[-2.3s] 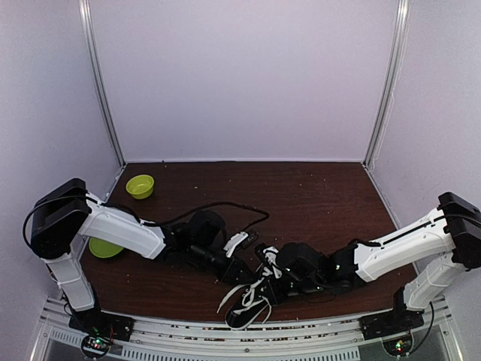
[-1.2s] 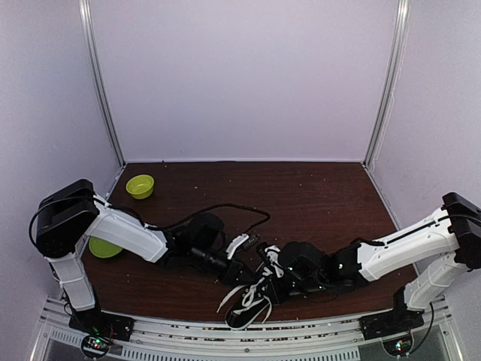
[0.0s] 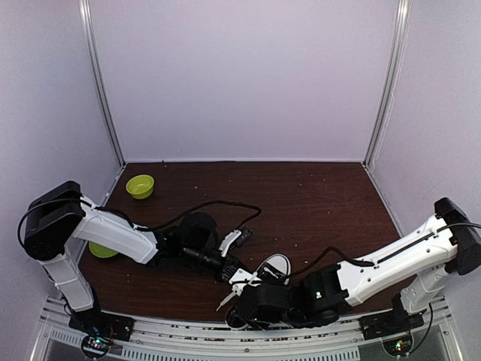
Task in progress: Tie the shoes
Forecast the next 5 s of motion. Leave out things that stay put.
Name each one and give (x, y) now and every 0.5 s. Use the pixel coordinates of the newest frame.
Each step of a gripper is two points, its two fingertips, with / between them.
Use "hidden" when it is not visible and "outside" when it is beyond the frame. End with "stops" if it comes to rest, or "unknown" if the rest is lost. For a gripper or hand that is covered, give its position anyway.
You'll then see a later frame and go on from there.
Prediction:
left gripper: (254, 280)/(256, 278) (254, 280)/(256, 278) (254, 280)/(256, 278) (252, 278)/(254, 276) (248, 272)/(250, 270) (245, 268)/(246, 265) (249, 272)/(250, 270) (256, 284)/(258, 279) (259, 283)/(260, 279) (257, 276)/(258, 274) (252, 271)/(253, 269)
right gripper: (253, 307)/(258, 311) (249, 309)/(253, 314) (247, 311)/(249, 314) (267, 313)/(269, 314) (284, 318)/(286, 318) (291, 319)/(293, 319) (292, 320)/(295, 321) stops

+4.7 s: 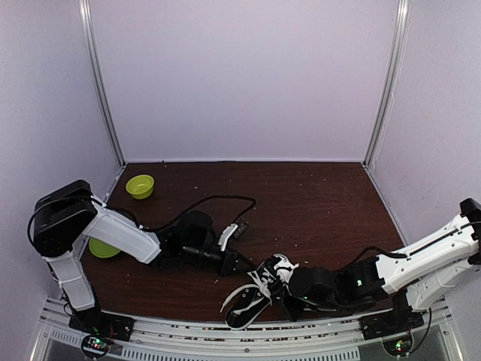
left gripper: (255, 271)/(256, 269) (249, 272)/(251, 270) (245, 270)/(247, 267) (246, 267)/(247, 263) (244, 258)/(246, 255) (242, 261)/(244, 258) (242, 261)/(243, 258) (245, 264)/(246, 260) (250, 284)/(253, 279) (252, 297)/(256, 292) (252, 296)/(254, 293)
right gripper: (293, 320)/(295, 321) (291, 323)/(297, 325) (291, 326)/(298, 328) (288, 322)/(297, 324) (270, 285)/(276, 294) (265, 288)/(271, 296) (267, 288)/(269, 291) (289, 284)/(290, 286) (294, 278)/(300, 286) (287, 292)/(292, 298) (282, 296)/(285, 300)

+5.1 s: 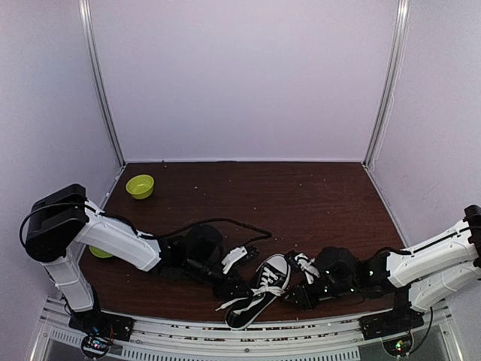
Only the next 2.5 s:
left gripper: (252, 296)/(253, 293) (250, 288)/(252, 286) (243, 279)/(244, 277) (239, 278)/(242, 274) (197, 211)/(199, 207) (133, 222)/(130, 212)
right gripper: (281, 296)/(284, 300) (284, 296)/(286, 299) (288, 296)/(289, 299) (287, 296)/(289, 301) (284, 224)/(286, 228) (348, 212)/(352, 204)

